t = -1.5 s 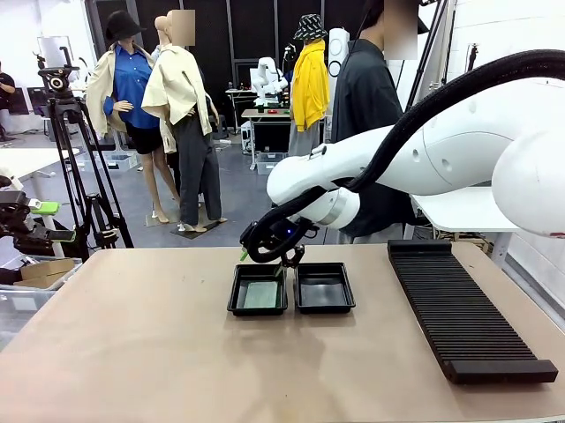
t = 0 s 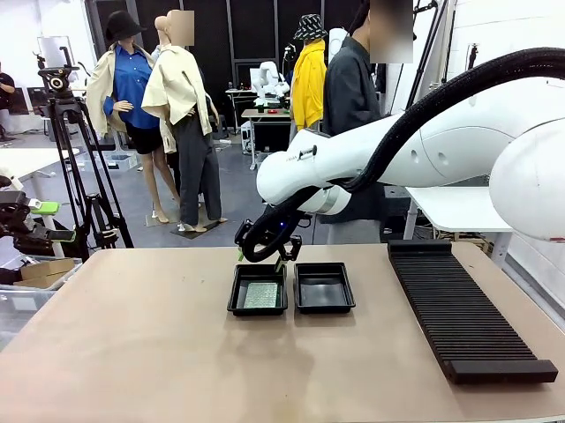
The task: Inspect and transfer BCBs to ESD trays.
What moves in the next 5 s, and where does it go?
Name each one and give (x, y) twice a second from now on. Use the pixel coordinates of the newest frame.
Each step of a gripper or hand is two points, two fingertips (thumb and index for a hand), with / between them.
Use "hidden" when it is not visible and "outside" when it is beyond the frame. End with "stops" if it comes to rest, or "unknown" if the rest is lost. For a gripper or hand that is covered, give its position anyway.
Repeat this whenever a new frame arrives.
green circuit board: hidden hidden (418, 243) (426, 252) (439, 268) (448, 278) stops
hand on the left: outside outside (413, 234)/(419, 241) (422, 244)/(428, 251) (437, 259)/(442, 267) (446, 266)/(454, 273) (446, 262)/(458, 267) outside outside outside (408, 132)/(411, 137)
robot's right gripper: (275, 268)/(243, 257) (275, 268)/(243, 257) (275, 268)/(243, 257) (275, 268)/(243, 257) (275, 268)/(243, 257) (275, 268)/(243, 257) (275, 268)/(243, 257) (275, 263)/(243, 251) (289, 238)/(259, 219) (322, 225)/(297, 201) (352, 217)/(332, 188)

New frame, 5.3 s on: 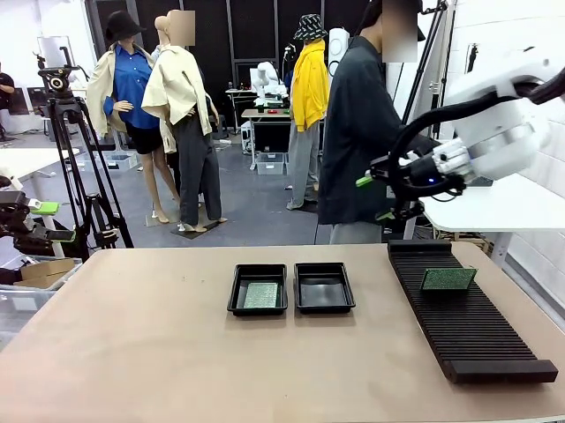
hand on the left: outside (456, 166)/(459, 173) (459, 166)/(463, 173) (462, 142)/(466, 147) (465, 119)/(469, 122) (467, 119)/(472, 122) (469, 119)/(475, 122) stops
hand on the right: outside outside outside outside (458, 113)/(463, 116) (459, 116)/(464, 119) (460, 115)/(466, 118) (459, 109)/(468, 110) (459, 108)/(467, 106) (461, 111)/(468, 112) (460, 111)/(466, 112)
robot's left gripper: (57, 211)/(72, 236) (57, 211)/(72, 236) (57, 211)/(72, 236) (57, 211)/(72, 236) (57, 211)/(72, 236) (58, 211)/(73, 236) (92, 207)/(102, 231) (139, 201)/(141, 228) (207, 204)/(191, 229) (232, 227)/(206, 247) (244, 242)/(214, 255)
robot's right gripper: (375, 217)/(358, 186) (414, 231)/(404, 197) (438, 244)/(434, 209) (437, 238)/(439, 202) stops

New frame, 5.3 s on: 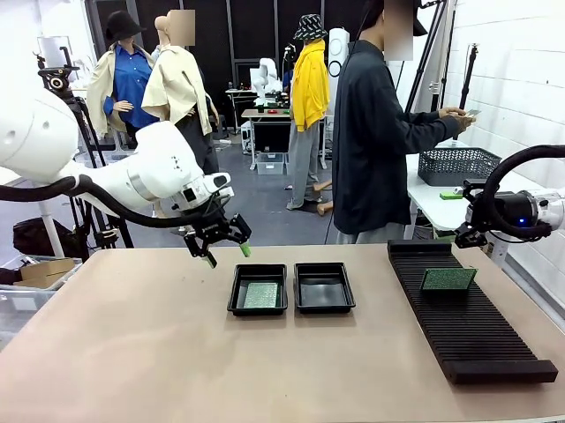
black plastic tray: (259, 289) (259, 289) (259, 289) (259, 289) (259, 289) (257, 291) (257, 292) (256, 291) (241, 289) (218, 291) (192, 291)
green circuit board: (261, 295) (261, 295) (261, 295) (261, 295) (261, 295) (259, 297) (259, 297) (258, 297) (244, 295) (220, 297) (196, 297)
hand on the left: (470, 115)/(476, 119) (470, 116)/(476, 120) (469, 116)/(477, 122) (469, 111)/(475, 118) (470, 107)/(476, 116) (467, 114)/(472, 118) (464, 116)/(468, 119) (460, 115)/(464, 119) (455, 115)/(460, 121) (454, 117)/(460, 122) (453, 121)/(459, 126)
hand on the right: (460, 111)/(466, 112) (460, 112)/(466, 113) (457, 112)/(463, 109) (452, 113)/(458, 113) (451, 112)/(457, 112) (455, 114)/(461, 115) (455, 114)/(461, 115) (452, 113)/(458, 114) (448, 110)/(455, 108) (445, 109)/(452, 104) (443, 115)/(449, 112)
robot's left gripper: (248, 255)/(216, 265) (247, 271)/(214, 277) (250, 280)/(218, 284) (252, 284)/(222, 287) (248, 288)/(228, 290) (238, 290)/(233, 291) (237, 291)/(236, 291) (237, 291)/(236, 291) (222, 288)/(221, 288) (198, 290)/(197, 291) (173, 289)/(172, 290)

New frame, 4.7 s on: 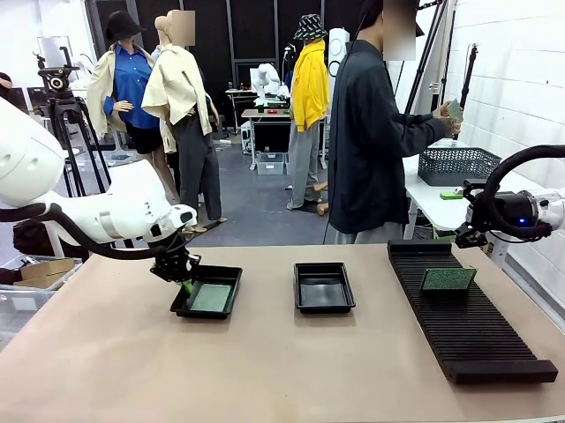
black plastic tray: (208, 292) (182, 290) (157, 289) (138, 290) (122, 294) (113, 297) stops
green circuit board: (211, 298) (186, 297) (162, 296) (144, 296) (128, 299) (119, 302) stops
hand on the left: (454, 118)/(460, 123) (453, 124)/(459, 129) (453, 128)/(458, 132) (453, 129)/(458, 133) (450, 129)/(455, 134) (424, 144)/(427, 151) (390, 173)/(390, 180) (359, 204)/(356, 210) (338, 224)/(334, 230) (337, 225)/(333, 232) (349, 223)/(345, 230)
hand on the right: (444, 108)/(450, 102) (443, 119)/(449, 119) outside outside (434, 122)/(439, 126) outside outside outside outside outside outside
robot's left gripper: (187, 290)/(186, 290) (163, 290)/(162, 290) (138, 290)/(138, 290) (118, 290)/(117, 290) (101, 295)/(100, 295) (93, 299)/(92, 299) (95, 299)/(92, 299) (101, 288)/(82, 293) (106, 275)/(76, 286) stops

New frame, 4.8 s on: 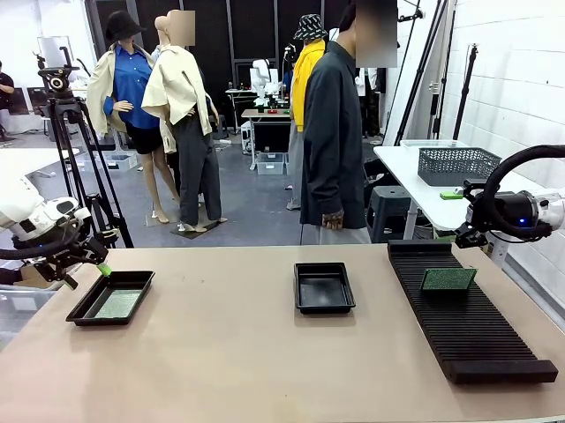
hand on the left: (342, 224)/(338, 230) (359, 223)/(355, 229) (371, 224)/(366, 231) (374, 230)/(368, 236) (380, 227)/(374, 234) (385, 226)/(380, 233) stops
robot's left gripper: (106, 275)/(76, 287) (106, 275)/(76, 287) (106, 275)/(76, 287) (110, 270)/(84, 286) (90, 250)/(79, 275) (77, 230)/(81, 262) stops
robot's right gripper: (437, 235)/(441, 198) (437, 235)/(441, 198) (437, 235)/(441, 198) (437, 235)/(441, 198) (437, 235)/(441, 198) (437, 235)/(441, 198) (437, 235)/(441, 198) (437, 235)/(441, 198) (432, 236)/(430, 203) (442, 240)/(434, 221) (451, 246)/(456, 239)

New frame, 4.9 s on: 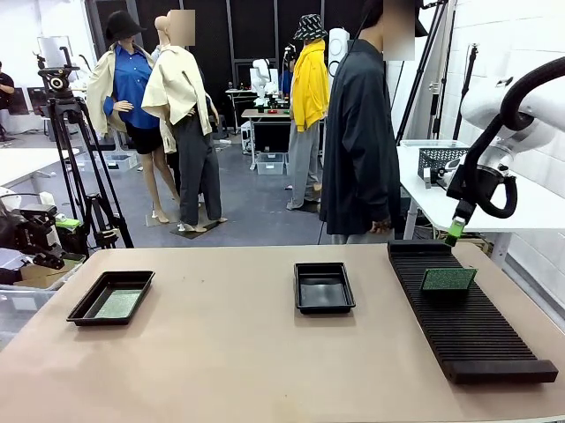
robot's right gripper: (450, 246)/(452, 236) (444, 248)/(451, 252) (448, 254)/(455, 267) (453, 255)/(461, 273) (450, 260)/(459, 279) (448, 262)/(456, 282) (445, 264)/(454, 284) (445, 265)/(454, 282) (446, 271)/(450, 281) (448, 276)/(448, 277) (448, 277)/(448, 277)

